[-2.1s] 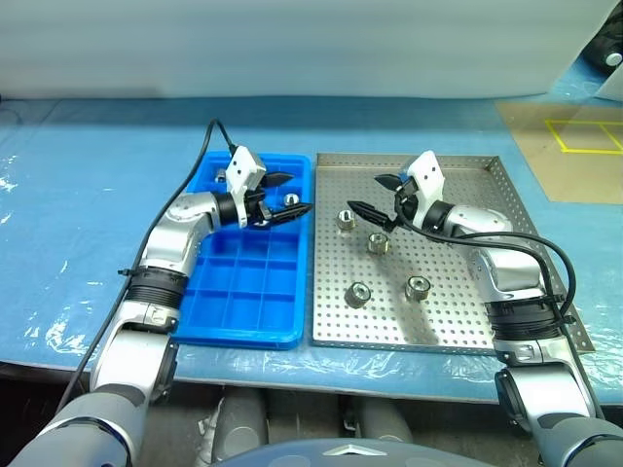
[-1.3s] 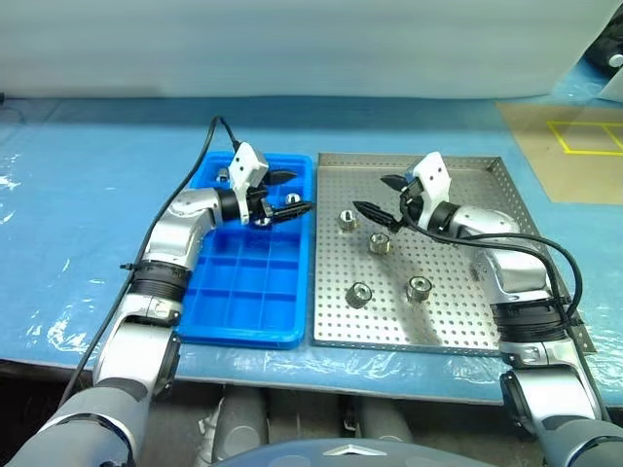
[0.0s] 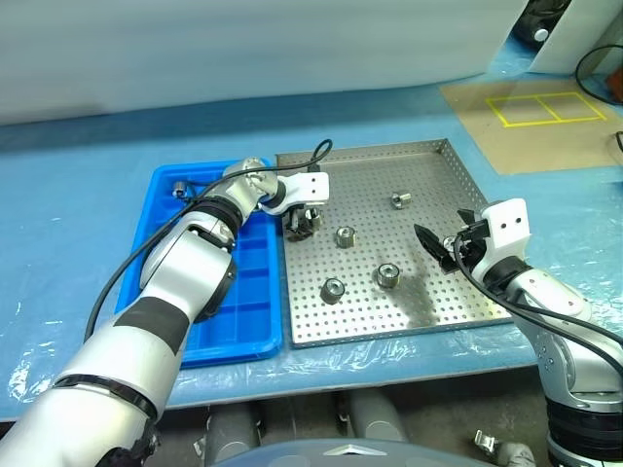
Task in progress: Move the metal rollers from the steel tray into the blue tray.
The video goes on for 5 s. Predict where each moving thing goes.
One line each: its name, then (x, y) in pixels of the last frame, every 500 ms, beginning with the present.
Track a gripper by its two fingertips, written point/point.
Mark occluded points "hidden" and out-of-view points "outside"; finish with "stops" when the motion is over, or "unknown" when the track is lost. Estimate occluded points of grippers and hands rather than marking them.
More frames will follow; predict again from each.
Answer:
metal roller: (313, 218) (313, 217) (305, 212) (294, 195) (268, 196) (235, 214) (202, 231) (201, 246) (203, 257) (201, 265) (192, 270)
metal roller: (346, 236) (345, 236) (338, 235) (338, 234) hidden hidden hidden hidden hidden hidden (374, 241)
metal roller: (401, 199) (399, 199) (391, 196) (391, 195) (410, 202) (440, 213) (469, 224) (469, 225) (466, 224) (458, 219) (438, 211)
metal roller: (453, 245) (451, 245) (444, 241) hidden hidden hidden (522, 290) (515, 286) (512, 284) (513, 284) hidden
metal roller: (387, 275) (386, 274) (381, 272) (380, 271) hidden hidden hidden hidden hidden (426, 295) (414, 285)
metal roller: (332, 291) (332, 290) (328, 289) (327, 289) (339, 291) (358, 295) (377, 299) (375, 298) (372, 297) (367, 295) (354, 291)
left gripper: (319, 224)/(297, 236) (318, 223)/(299, 233) (312, 218)/(296, 226) (302, 195)/(294, 209) (275, 191)/(274, 209) (240, 207)/(243, 224) (204, 223)/(212, 240) (202, 237)/(210, 256) (207, 232)/(217, 259) (251, 205)/(264, 241) (308, 195)/(315, 230)
right gripper: (458, 209)/(414, 225) (460, 210)/(415, 225) (451, 205)/(407, 219) (420, 189)/(380, 207) (372, 187)/(341, 212) (318, 196)/(299, 231) (265, 205)/(258, 249) (263, 207)/(258, 250) (273, 204)/(266, 246) (313, 197)/(298, 234) (369, 203)/(344, 231)

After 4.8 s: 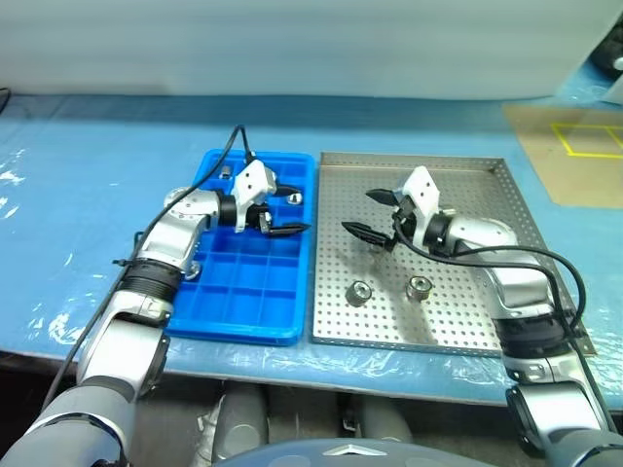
metal roller: (192, 270) hidden hidden (182, 272) (182, 273) (203, 262) (216, 255) (218, 254) (216, 255) hidden hidden
metal roller: (380, 243) (366, 238) (372, 239) (371, 237) (341, 201) (271, 226) (243, 227) (251, 228) (256, 233) (239, 241) (222, 248)
metal roller: (445, 213) (427, 207) (432, 208) (432, 208) hidden (471, 227) (479, 230) (481, 231) (479, 231) hidden hidden
metal roller: hidden hidden hidden hidden hidden (518, 289) (525, 295) (527, 296) (525, 295) (501, 278) (478, 263)
metal roller: (419, 288) (406, 280) (411, 283) (410, 283) (410, 283) (431, 294) (445, 303) (446, 304) hidden (417, 287) (409, 283)
metal roller: (358, 293) (348, 289) (351, 290) (351, 290) (351, 291) (368, 298) hidden hidden (381, 301) (365, 295) (349, 290)
left gripper: (303, 191)/(311, 226) (315, 200)/(322, 235) (304, 207)/(311, 242) (294, 201)/(304, 237) (244, 184)/(261, 219) (177, 214)/(202, 249) (149, 222)/(180, 256) (160, 216)/(190, 251) (186, 206)/(210, 242) (279, 194)/(292, 230) (331, 192)/(338, 231)
right gripper: (365, 193)/(341, 223) (374, 218)/(349, 243) (375, 219)/(350, 242) (363, 225)/(350, 237) (329, 189)/(317, 205) (253, 216)/(248, 237) (225, 217)/(222, 239) (233, 210)/(228, 235) (257, 190)/(245, 221) (341, 173)/(320, 203) (407, 170)/(380, 190)

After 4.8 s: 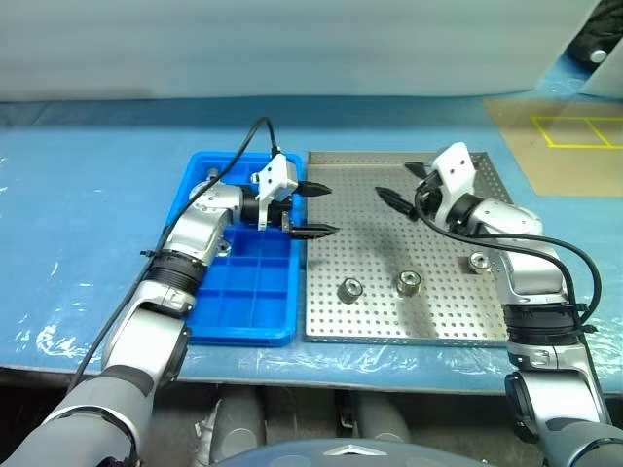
metal roller: hidden hidden hidden hidden (182, 272) (199, 263) (214, 256) (219, 254) (200, 263) hidden hidden
metal roller: (222, 248) (222, 248) (222, 248) (221, 248) (222, 248) (240, 242) (255, 237) (259, 236) (241, 242) (221, 249) hidden
metal roller: hidden hidden (428, 208) (398, 191) (345, 181) (270, 215) (266, 253) (273, 260) (261, 267) (244, 274) (241, 275)
metal roller: (478, 263) hidden hidden hidden hidden (505, 279) (523, 292) (526, 295) hidden (472, 257) (473, 258)
metal roller: (409, 283) (408, 282) (408, 281) (408, 282) (410, 283) hidden (445, 303) (446, 303) (428, 293) (406, 281) (402, 279)
metal roller: (349, 290) (349, 289) (349, 289) (350, 289) (351, 291) (367, 295) (378, 299) (381, 300) (366, 296) (348, 290) (344, 289)
left gripper: (333, 191)/(341, 229) (328, 195)/(335, 233) (322, 199)/(329, 238) (300, 198)/(308, 237) (264, 194)/(274, 232) (198, 207)/(217, 246) (183, 214)/(206, 252) (205, 208)/(227, 245) (266, 200)/(280, 236) (319, 205)/(325, 242) (336, 211)/(340, 250)
right gripper: (403, 163)/(375, 187) (412, 180)/(389, 196) (421, 197)/(403, 204) (390, 179)/(376, 188) (335, 168)/(324, 181) (252, 206)/(248, 226) (245, 248)/(246, 268) (255, 235)/(254, 261) (321, 208)/(311, 232) (419, 212)/(397, 228) (473, 229)/(445, 240)

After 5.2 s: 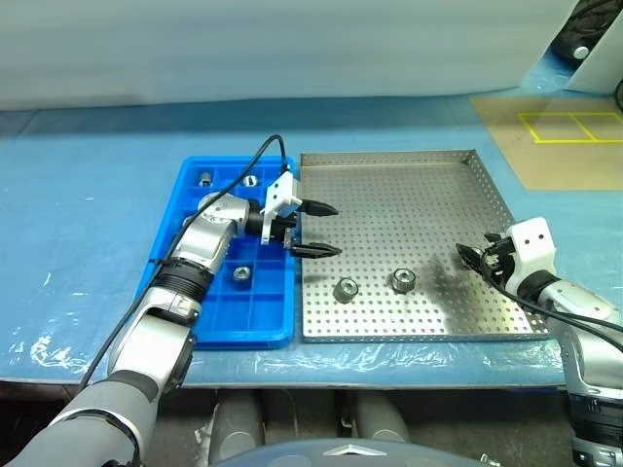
metal roller: hidden hidden hidden (178, 278) (193, 270) (199, 266) (199, 266) (198, 267) hidden hidden hidden
metal roller: hidden (218, 253) (217, 253) (218, 253) (233, 247) (237, 244) (239, 244) hidden hidden hidden hidden
metal roller: (242, 275) (243, 277) (241, 277) (243, 277) (256, 273) (263, 270) (262, 270) (258, 271) (250, 274) stops
metal roller: (474, 259) (474, 260) (472, 262) (393, 220) (317, 219) (300, 232) (298, 243) (295, 248) hidden hidden hidden
metal roller: (403, 280) (405, 282) (404, 282) (406, 284) (417, 291) hidden (426, 293) (421, 290) (413, 286) (405, 282) (377, 273)
metal roller: (346, 290) (347, 292) (347, 292) (348, 293) (360, 296) (366, 297) (366, 297) (361, 295) (354, 293) stops
left gripper: (339, 212)/(343, 251) (336, 214)/(340, 253) (333, 214)/(337, 253) (285, 200)/(290, 238) (235, 202)/(245, 239) (230, 208)/(245, 246) (267, 210)/(275, 248) (303, 217)/(308, 256) (328, 232)/(330, 272) (353, 246)/(351, 287) (323, 240)/(324, 281)
right gripper: (484, 234)/(456, 244) (477, 246)/(450, 255) (469, 252)/(450, 261) (390, 208)/(372, 223) (310, 208)/(298, 228) (290, 222)/(285, 242) (325, 213)/(312, 239) (362, 228)/(345, 255) (386, 248)/(366, 271) (410, 267)/(386, 287) (375, 262)/(364, 280)

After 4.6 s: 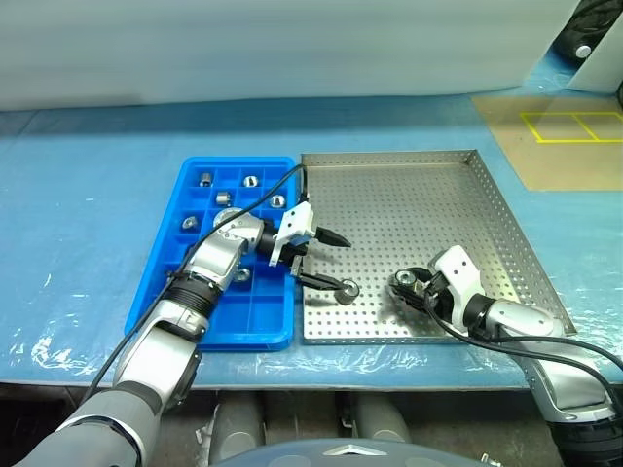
metal roller: hidden hidden hidden hidden hidden (202, 261) (203, 260) (200, 263) (192, 269) (183, 274) (175, 279)
metal roller: hidden hidden hidden (234, 245) (234, 242) (235, 240) (237, 240) hidden hidden hidden (207, 252)
metal roller: (241, 276) (247, 275) (252, 274) (258, 272) (258, 274) (259, 277) (260, 277) (258, 277) hidden hidden hidden
metal roller: hidden hidden hidden (290, 249) hidden hidden hidden (297, 249) (289, 251) (281, 253) (274, 255)
metal roller: (405, 281) (370, 271) (335, 262) (305, 267) (289, 284) (272, 300) (275, 313) (276, 311) (268, 313) (263, 316) (258, 319)
metal roller: (347, 292) (352, 293) (357, 294) (365, 296) (368, 296) (371, 297) (372, 298) (371, 298) (363, 296) (356, 294) (349, 292)
left gripper: (352, 246)/(350, 287) (316, 238)/(317, 279) (280, 230)/(285, 271) (248, 232)/(258, 274) (245, 237)/(256, 279) (241, 241)/(254, 285) (246, 239)/(259, 282) (281, 231)/(289, 272) (323, 242)/(322, 285) (345, 259)/(337, 299) (368, 275)/(352, 313)
right gripper: (403, 270)/(389, 285) (367, 260)/(358, 279) (332, 251)/(327, 273) (299, 257)/(298, 281) (283, 272)/(281, 300) (266, 288)/(265, 318) (267, 278)/(271, 313) (339, 239)/(334, 270) (377, 237)/(363, 265) (390, 249)/(371, 275) (402, 261)/(379, 285)

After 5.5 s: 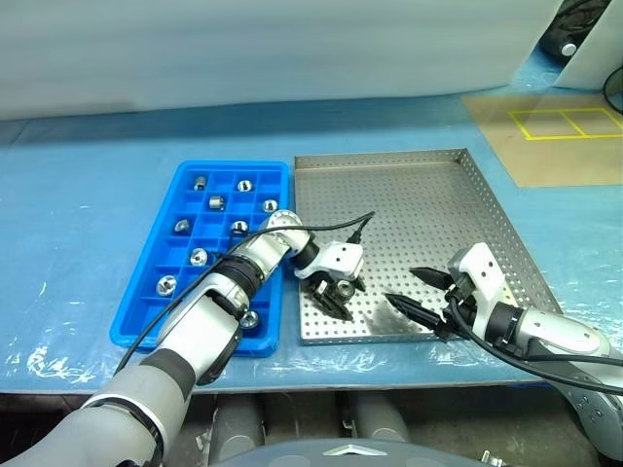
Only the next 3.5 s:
metal roller: (166, 285) (166, 285) hidden (196, 267) hidden (201, 263) (198, 264) (193, 267)
metal roller: (199, 257) (199, 257) (201, 255) (230, 243) (233, 241) (233, 241) (230, 243) (226, 244)
metal roller: hidden hidden (230, 289) (254, 279) (257, 278) (257, 278) (254, 279) (251, 279)
metal roller: (248, 321) (248, 321) (251, 321) (271, 313) (274, 311) (274, 311) (271, 312) (268, 312)
metal roller: (344, 290) (342, 278) (290, 242) (213, 270) (206, 284) (209, 291) (215, 302) (213, 302)
left gripper: (366, 290)/(352, 319) (363, 279)/(354, 302) (318, 237)/(311, 264) (240, 256)/(237, 284) (226, 267)/(230, 295) (225, 271)/(230, 302) (253, 227)/(267, 263) (284, 179)/(306, 213)
right gripper: (409, 270)/(385, 294) (405, 259)/(381, 283) (365, 234)/(348, 263) (311, 231)/(306, 262) (314, 233)/(310, 265) (319, 233)/(314, 266) (331, 218)/(322, 247) (346, 198)/(331, 224)

